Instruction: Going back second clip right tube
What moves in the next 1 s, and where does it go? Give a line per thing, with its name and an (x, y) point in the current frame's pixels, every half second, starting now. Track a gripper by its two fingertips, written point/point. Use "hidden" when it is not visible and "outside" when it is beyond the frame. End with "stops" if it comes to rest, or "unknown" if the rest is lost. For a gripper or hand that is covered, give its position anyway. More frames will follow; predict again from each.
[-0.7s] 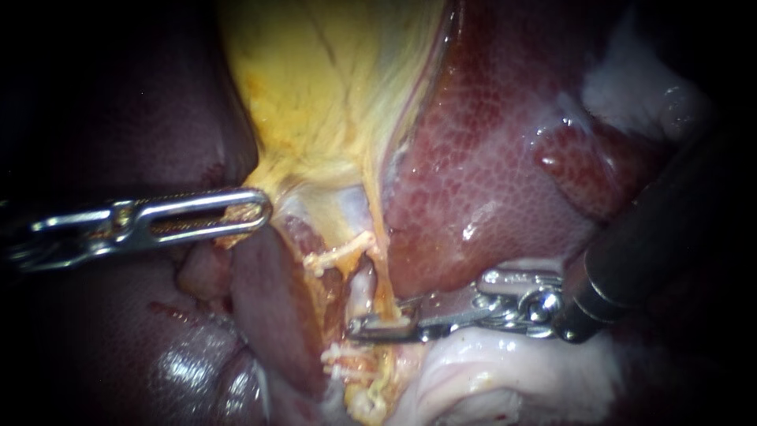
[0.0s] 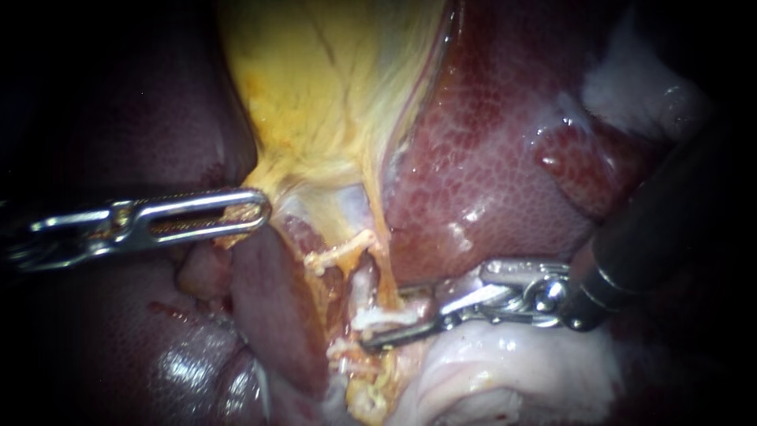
yellow gallbladder: (335, 92) (335, 92) (354, 96)
left gripper: (269, 206)/(266, 214) (267, 206)/(265, 214) (321, 214)/(317, 223)
right gripper: (390, 293)/(363, 343) (454, 244)/(453, 305) (467, 224)/(469, 291)

